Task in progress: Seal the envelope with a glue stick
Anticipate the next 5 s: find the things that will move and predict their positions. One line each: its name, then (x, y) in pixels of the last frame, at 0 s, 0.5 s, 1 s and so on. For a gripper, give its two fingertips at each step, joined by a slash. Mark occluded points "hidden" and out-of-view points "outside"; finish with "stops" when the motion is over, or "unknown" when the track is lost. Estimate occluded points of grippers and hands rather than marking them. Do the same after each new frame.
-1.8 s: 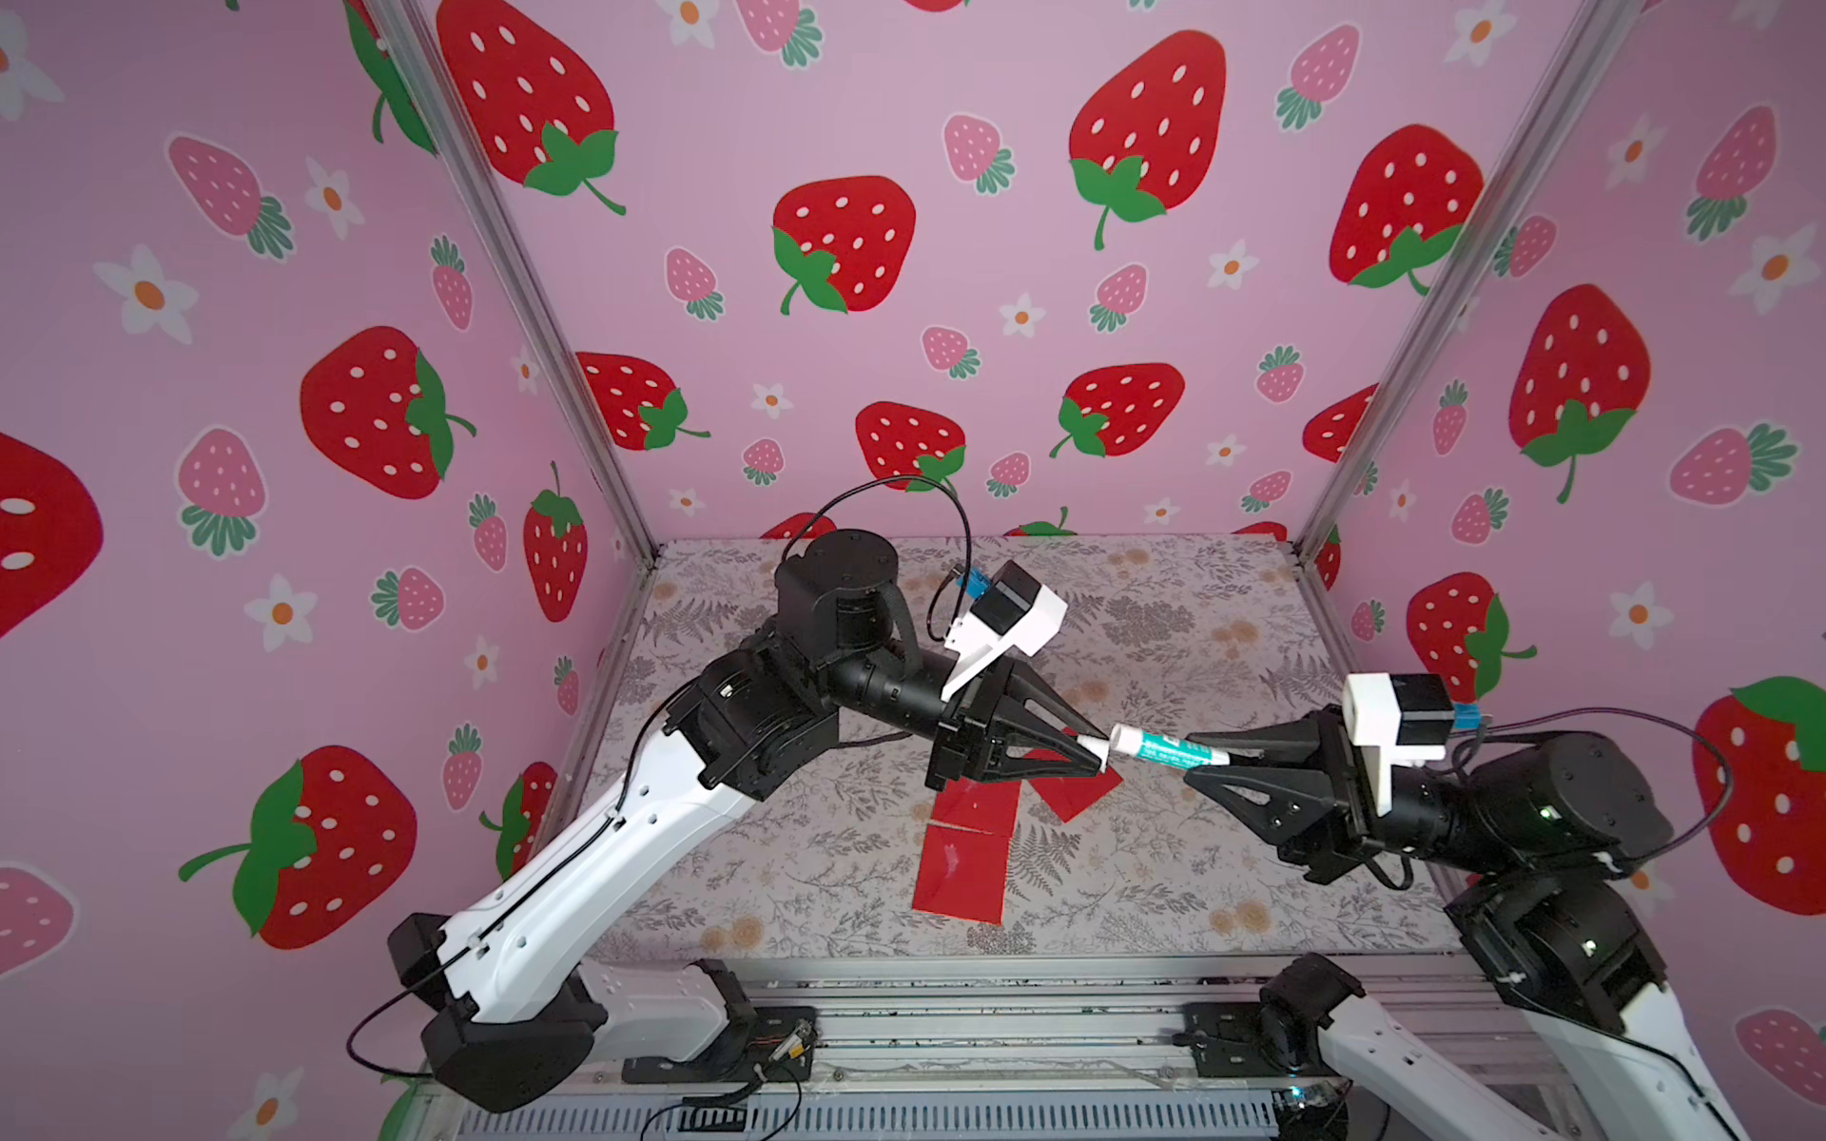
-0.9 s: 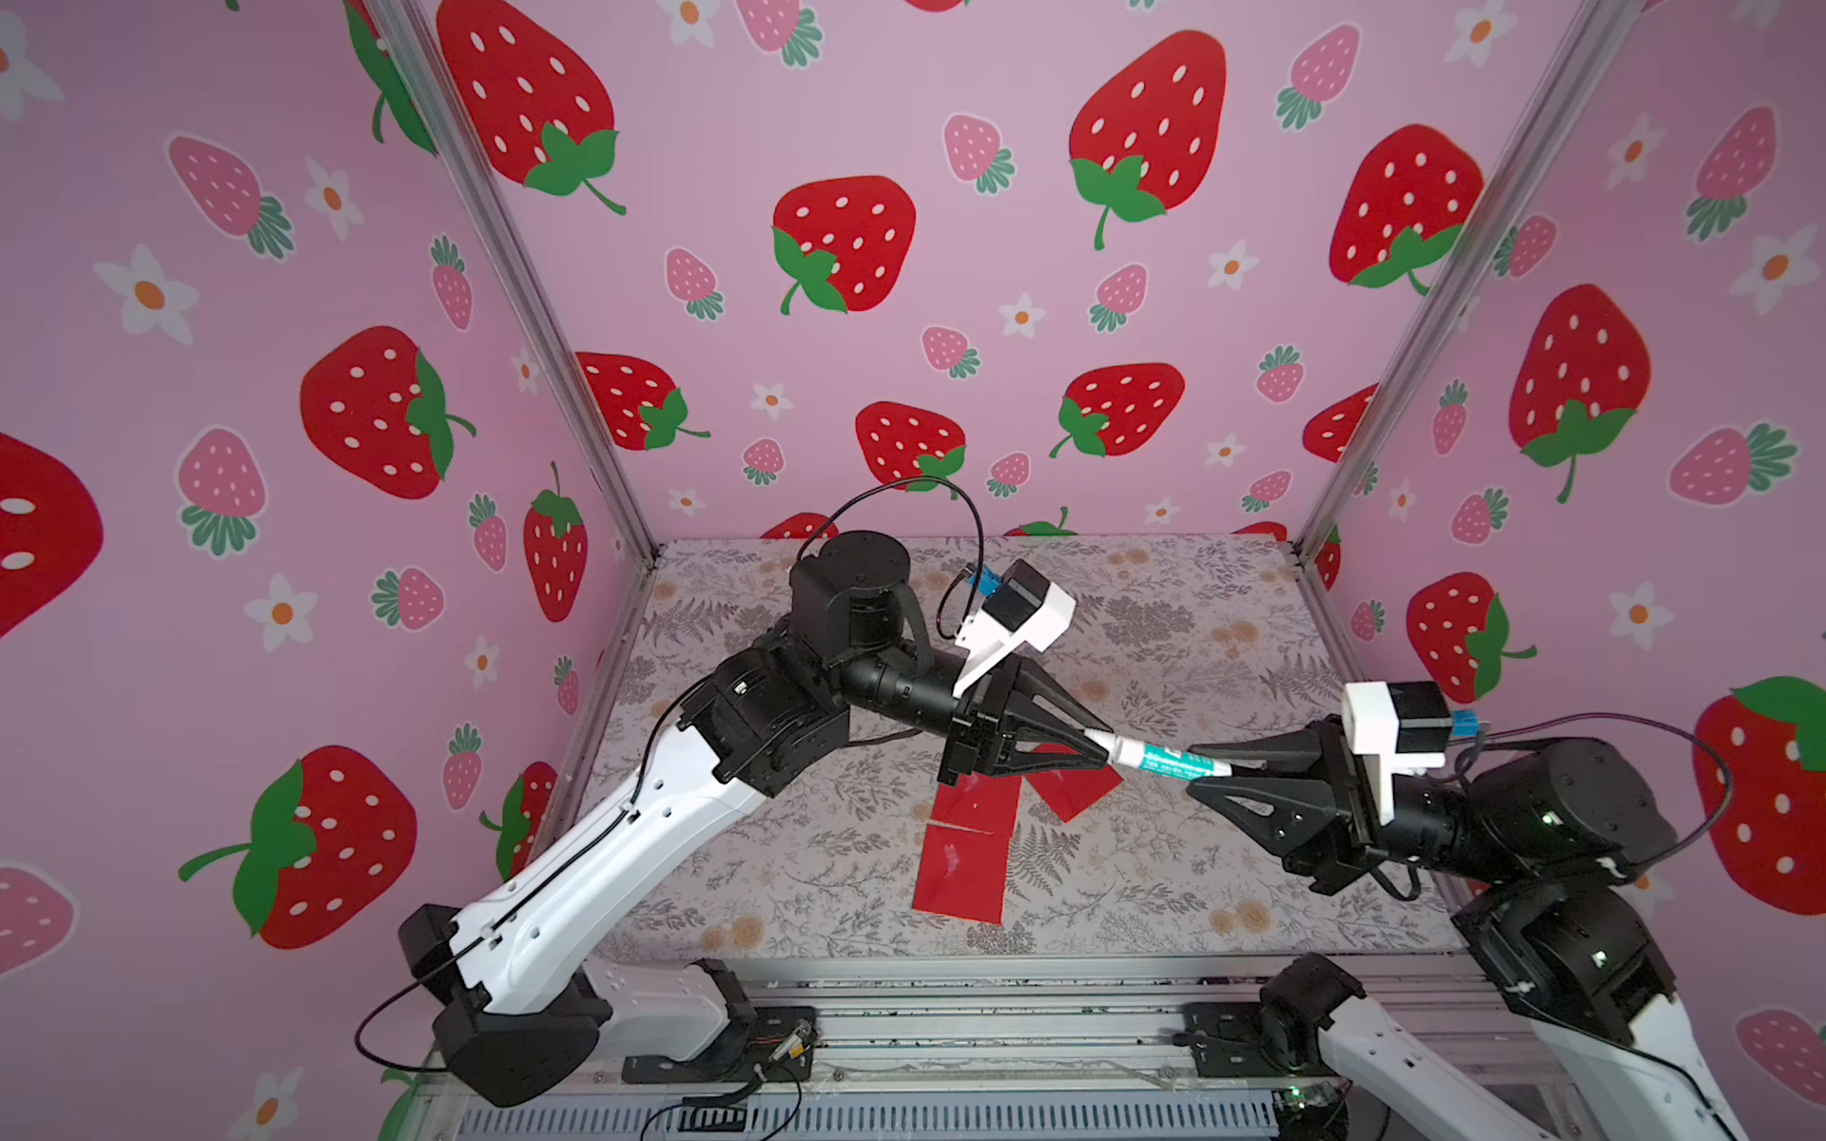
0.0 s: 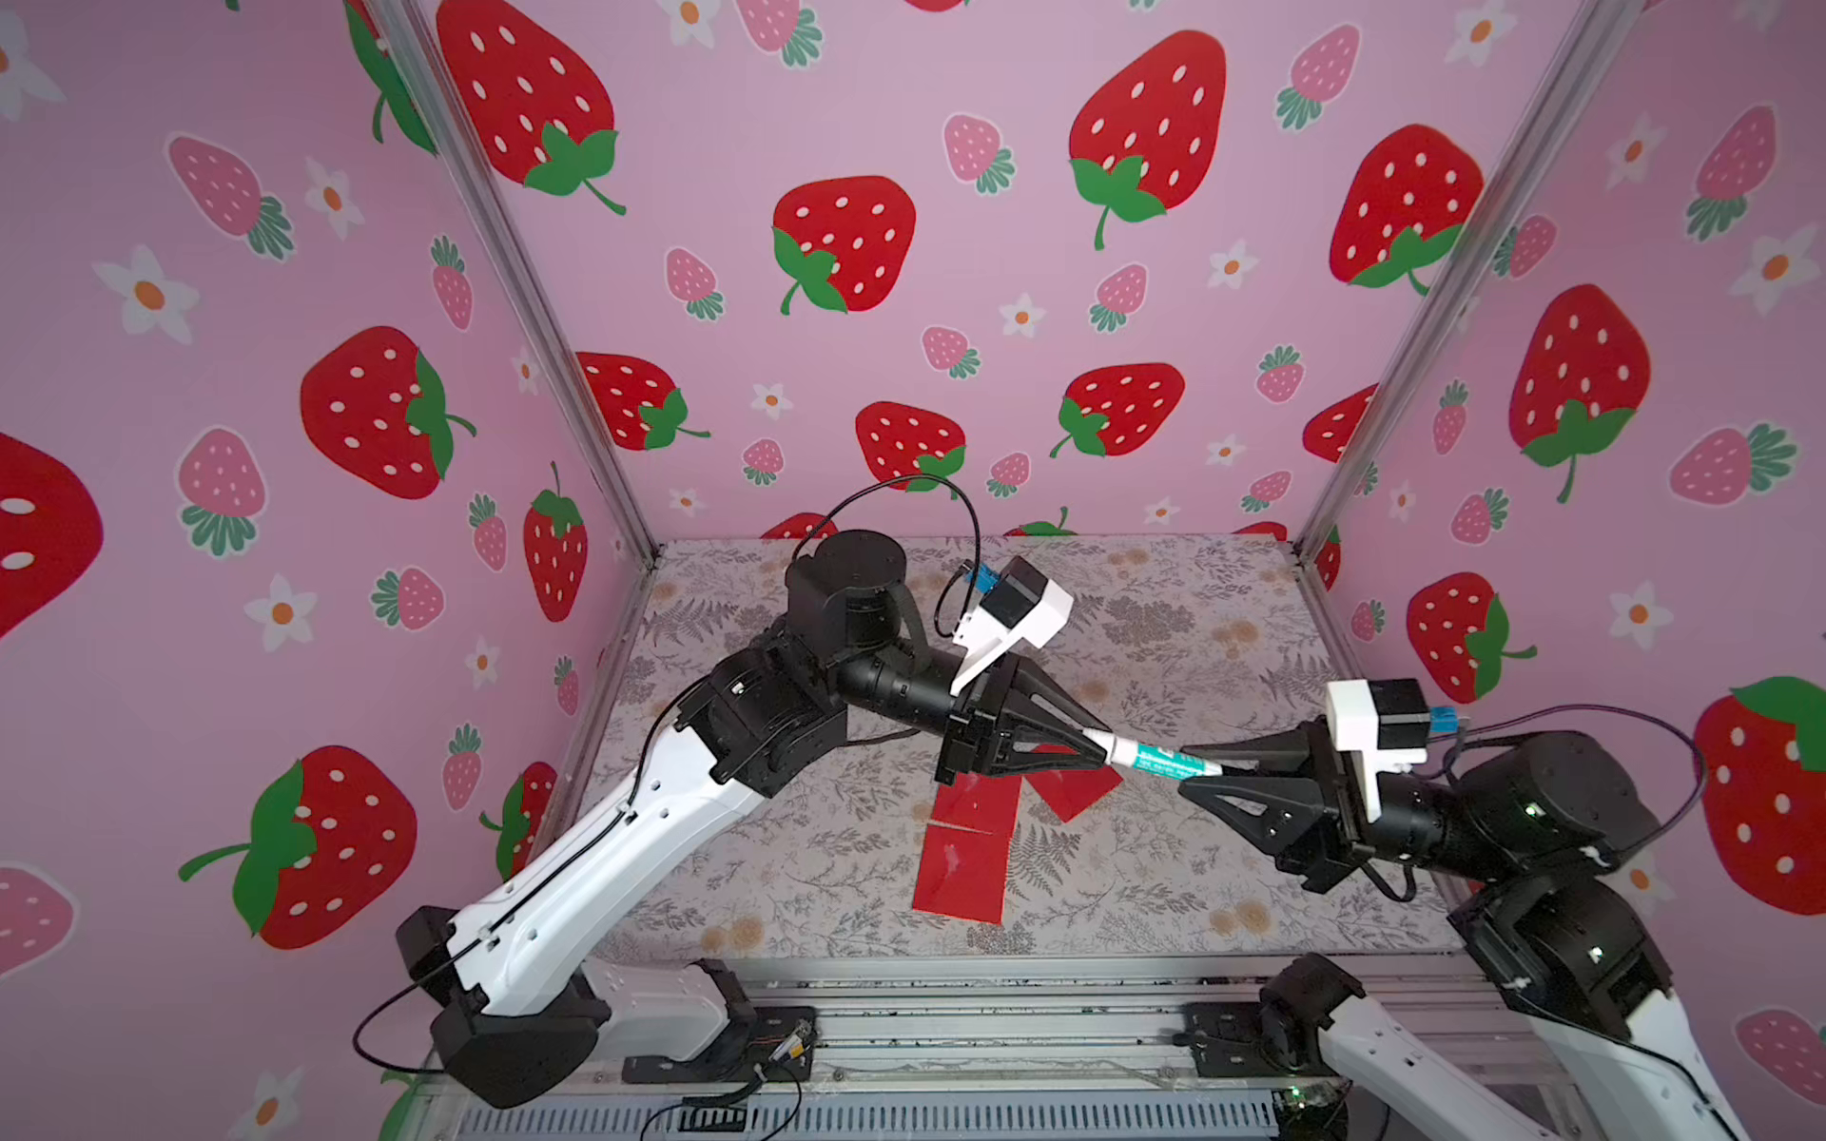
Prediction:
teal and white glue stick: (1164, 762) (1158, 759) (1138, 753) (1133, 739) (1139, 699) (1149, 667) (1140, 672) stops
white glue stick cap: (1104, 745) (1101, 739) (1093, 736) (1088, 722) (1067, 699) (1041, 682) hidden hidden hidden hidden hidden
robot's left gripper: (1107, 743)/(1104, 759) (1101, 739)/(1099, 754) (1090, 734)/(1090, 748) (1088, 725)/(1088, 739) (1074, 711)/(1076, 722) (963, 684)/(972, 688) (921, 727)/(931, 730) (909, 730)/(928, 736) (914, 720)/(934, 724) (915, 725)/(928, 728) (937, 681)/(946, 683)
robot's right gripper: (1172, 779)/(1171, 760) (1162, 768)/(1162, 751) (1144, 763)/(1145, 748) (1139, 750)/(1141, 736) (1147, 688)/(1154, 678) (1151, 682)/(1161, 675) (1146, 685)/(1155, 678) stops

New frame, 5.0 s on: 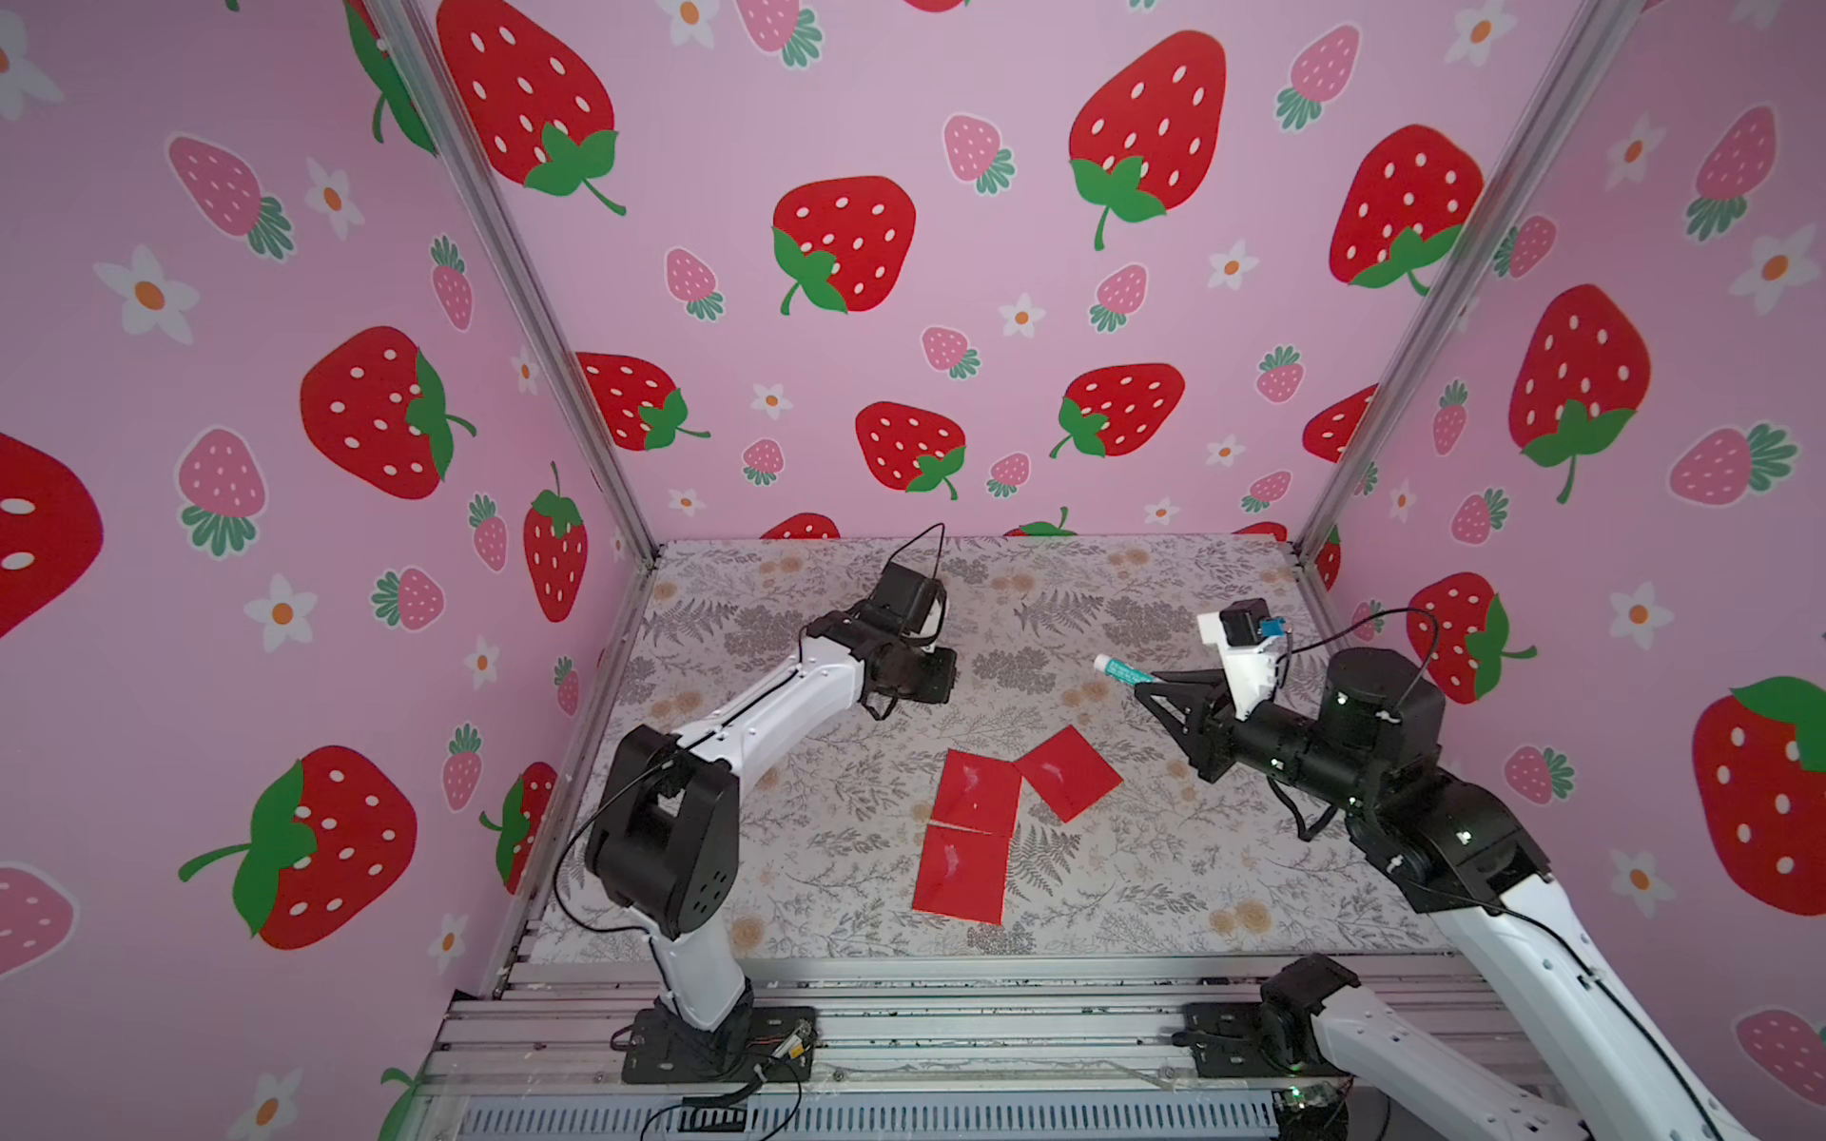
teal and white glue stick: (1127, 673) (1150, 633) (1150, 653) (1143, 666) (1136, 676) (1126, 676) (1117, 662) (1061, 661) (1015, 698) (996, 719) (987, 730)
white glue stick cap: hidden (1019, 590) (1059, 648) (1068, 654) (1075, 659) (1073, 661) (1073, 648) (1029, 652) (996, 692) (979, 711) (969, 720)
robot's left gripper: (937, 682)/(946, 683) (1007, 589)/(1013, 593) (1046, 640)/(1045, 653) (1058, 644)/(1057, 657) (1064, 654)/(1062, 668) (1061, 657)/(1061, 670) (1069, 648)/(1070, 660) (938, 608)/(964, 626) (875, 654)/(905, 656) (858, 703)/(890, 700) (761, 723)/(830, 708)
robot's right gripper: (1134, 684)/(1143, 678) (1158, 655)/(1166, 645) (1160, 676)/(1161, 656) (1147, 693)/(1146, 673) (1142, 691)/(1142, 671) (1130, 684)/(1131, 667) (1120, 678)/(1120, 663) (1075, 660)/(1080, 650) (1019, 707)/(1026, 703) (1002, 716)/(1015, 711) (1090, 640)/(1139, 635)

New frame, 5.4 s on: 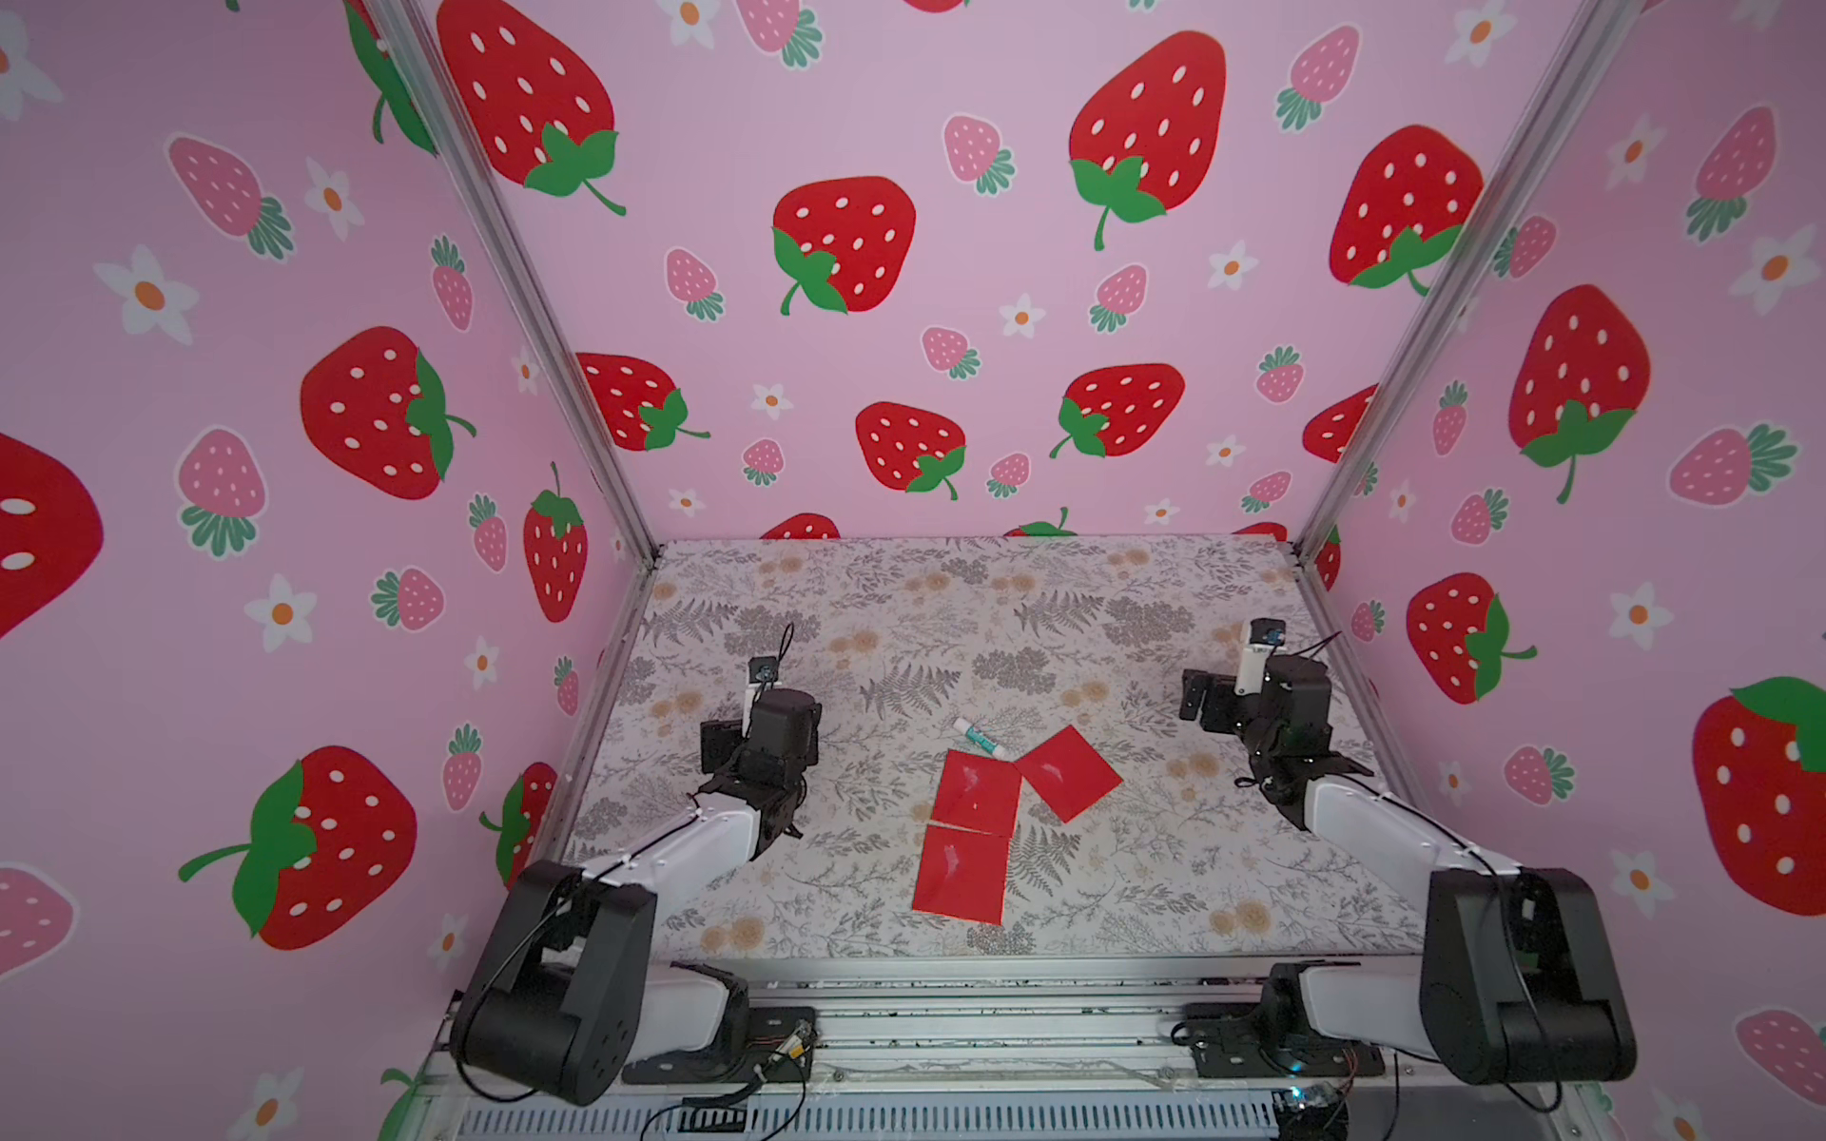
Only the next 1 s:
robot's right gripper: (1190, 668)/(1258, 677) (1214, 696)/(1282, 710) (1207, 695)/(1273, 707)

